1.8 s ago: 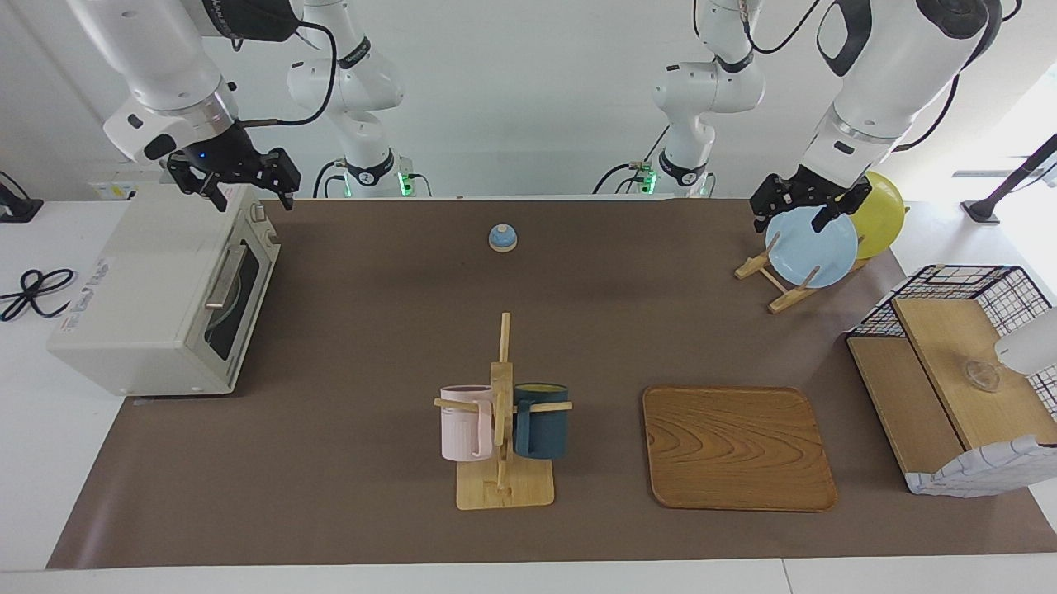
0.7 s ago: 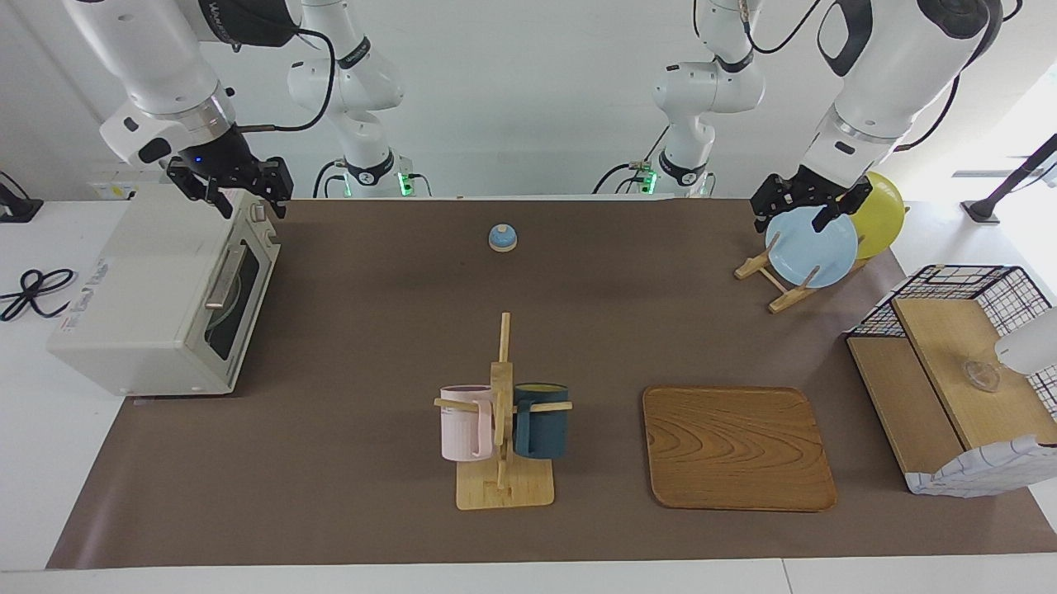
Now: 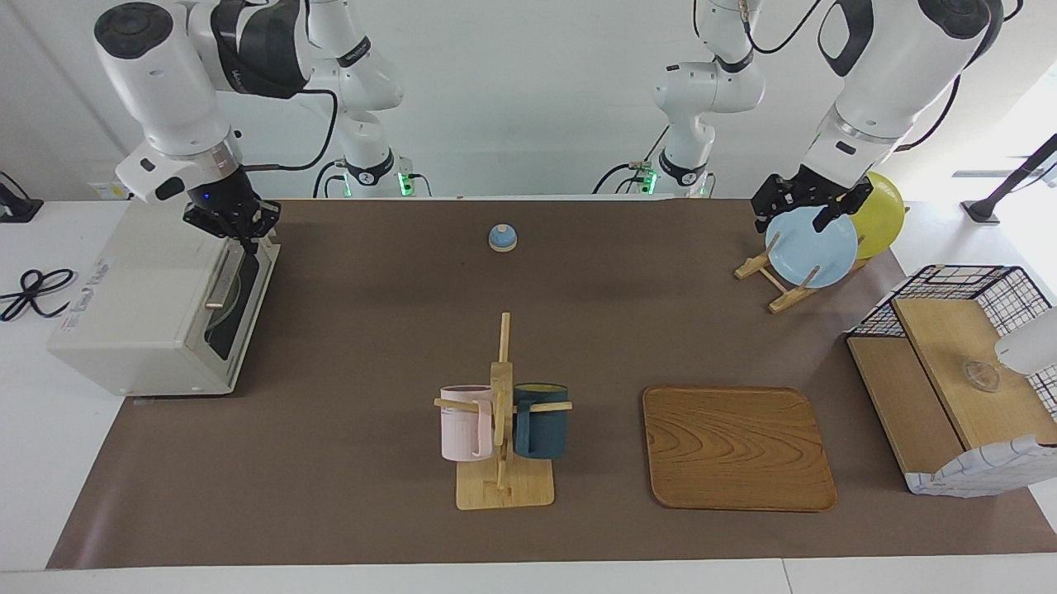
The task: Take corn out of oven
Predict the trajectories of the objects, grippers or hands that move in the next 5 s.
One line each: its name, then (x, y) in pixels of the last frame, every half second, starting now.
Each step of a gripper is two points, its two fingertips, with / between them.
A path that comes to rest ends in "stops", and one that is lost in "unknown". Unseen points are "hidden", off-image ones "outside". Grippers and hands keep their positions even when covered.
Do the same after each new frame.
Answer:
oven door with glass window: (233, 300) (233, 300) (233, 300) (233, 300) (233, 300) (234, 300) (252, 302) (269, 308) (277, 311) (289, 320) (290, 323)
yellow corn cob: hidden hidden hidden hidden hidden hidden (205, 294) (213, 294) (217, 294) (228, 295) (236, 296)
robot's right gripper: (242, 255)/(242, 255) (241, 262)/(241, 263) (225, 270)/(226, 270) (225, 275)/(226, 275) (226, 275)/(227, 275) (233, 276)/(234, 276) (269, 284)/(269, 284) (304, 303)/(305, 303) (317, 317)/(318, 317) (329, 329)/(330, 329) (337, 338)/(338, 338)

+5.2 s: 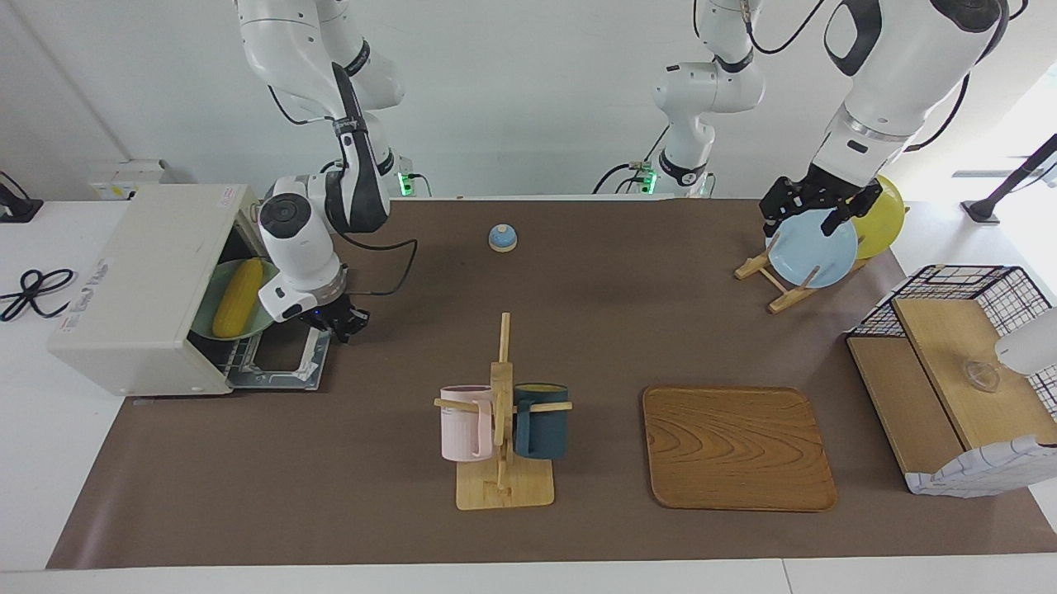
light green plate: (235, 299) (235, 299) (239, 302) (241, 302) (241, 302) (241, 302) (244, 300) (261, 289) (306, 279) (365, 260) (422, 258)
yellow corn cob: (240, 297) (239, 297) (238, 299) (238, 299) (239, 299) (239, 299) (241, 297) (252, 287) (296, 276) (356, 257) (414, 255)
robot's right gripper: (344, 339)/(344, 339) (338, 325)/(341, 326) (259, 291)/(294, 297) (255, 289)/(282, 294) (271, 293)/(292, 297) (278, 294)/(299, 297) (290, 292)/(298, 293) (307, 287)/(308, 287) (352, 267)/(353, 267) (418, 248)/(419, 248) (478, 253)/(479, 253)

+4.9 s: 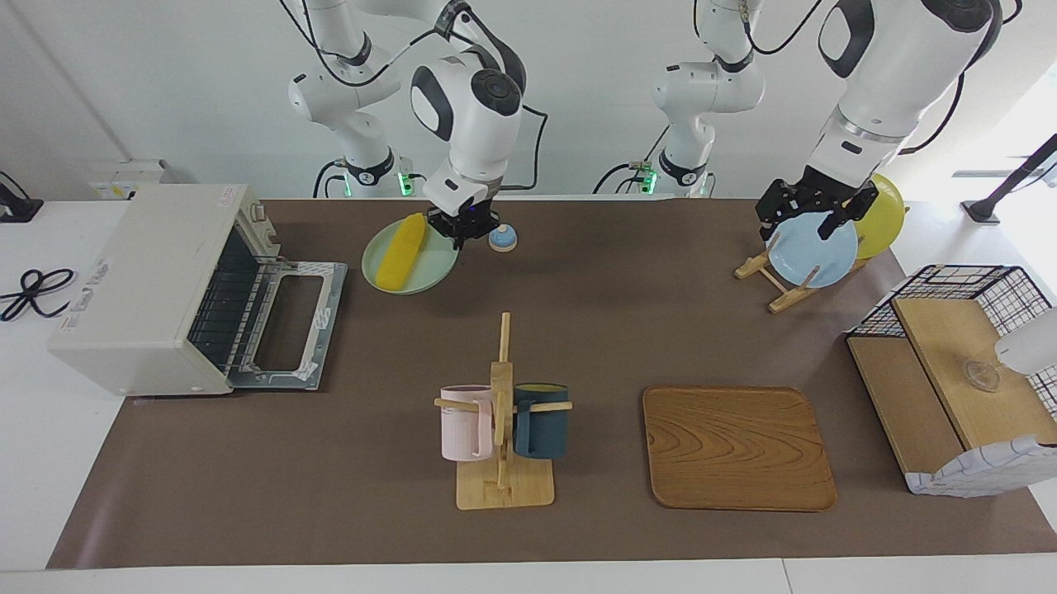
light green plate: (410, 256) (476, 270) (515, 295) (523, 299) stops
yellow corn cob: (401, 252) (467, 268) (506, 292) (515, 296) (525, 302) stops
robot's left gripper: (768, 236)/(823, 234) (769, 237)/(824, 234) (770, 238)/(825, 235) (771, 238)/(826, 236) (771, 238)/(826, 236) (767, 239)/(822, 237) (697, 249)/(751, 250) (605, 262)/(655, 265) (528, 294)/(574, 296) (515, 315)/(558, 317) (515, 317)/(558, 319)
robot's right gripper: (468, 250)/(469, 250) (519, 264)/(520, 264) (555, 289)/(556, 289) (565, 294)/(566, 294) (567, 299)/(588, 298) (504, 277)/(553, 278) (363, 227)/(419, 231) (279, 226)/(336, 230) (267, 223)/(325, 225) (260, 218)/(318, 220) (224, 214)/(282, 216)

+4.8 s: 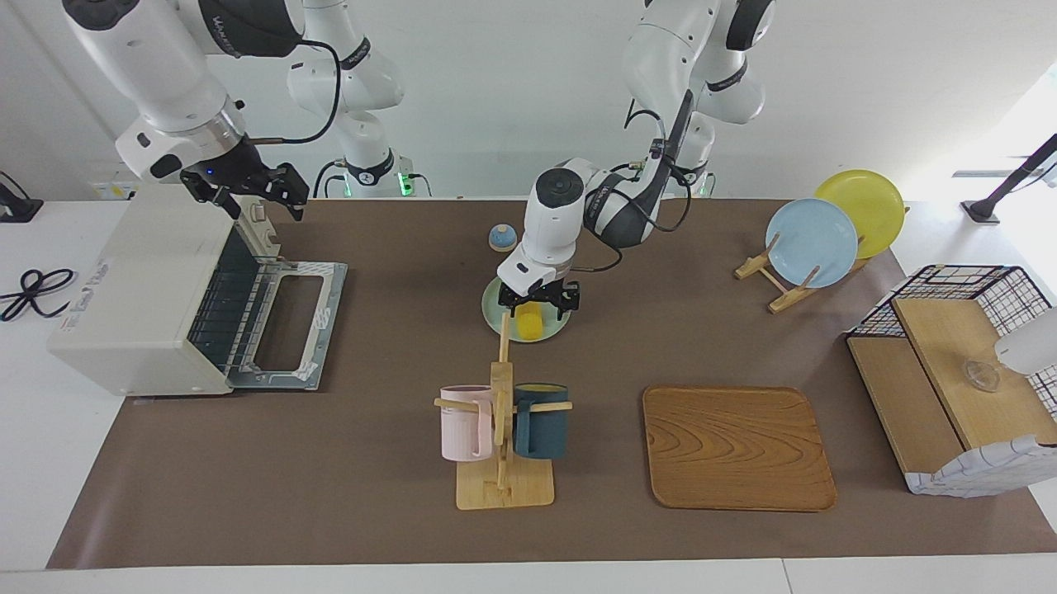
yellow corn cob: (527, 304) (527, 304) (527, 304) (528, 303) (539, 305) (578, 323) (635, 356) (672, 394) (683, 419) (684, 426) (680, 431)
robot's left gripper: (515, 316)/(558, 318) (512, 318)/(555, 320) (512, 317)/(554, 319) (519, 317)/(545, 318) (522, 319)/(547, 320) (568, 338)/(595, 335) (636, 378)/(664, 375) (669, 418)/(697, 417) (670, 440)/(698, 440) (674, 443)/(702, 444) (667, 444)/(710, 446)
robot's right gripper: (240, 214)/(299, 216) (221, 214)/(279, 216) stops

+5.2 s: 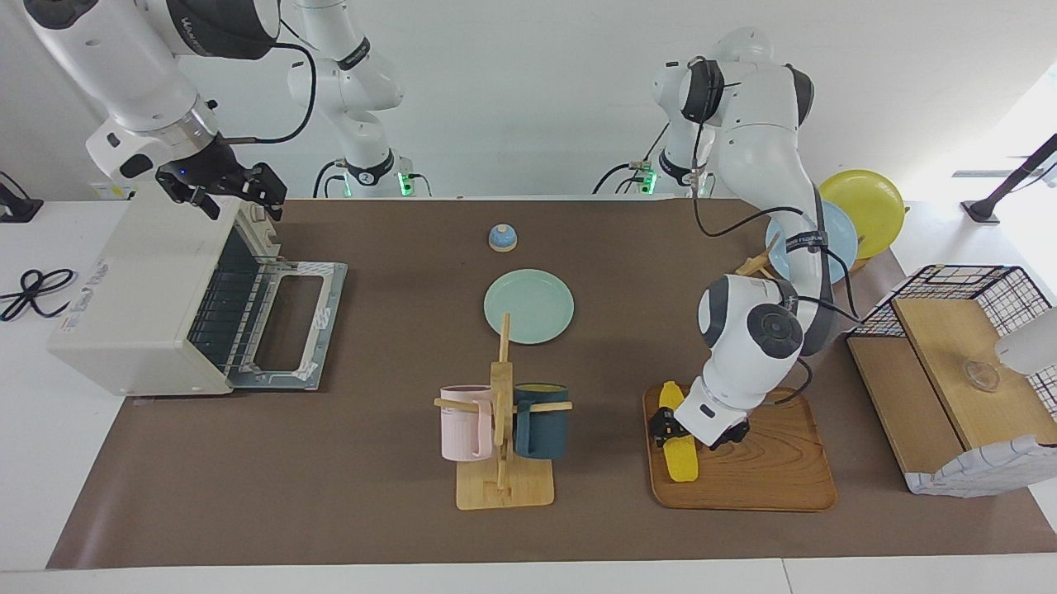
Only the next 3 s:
robot's left gripper: (665, 443)/(713, 445) (683, 424)/(735, 423) (740, 349)/(795, 344) (760, 267)/(817, 261) (770, 203)/(825, 196) (758, 226)/(811, 219) (757, 221)/(811, 217)

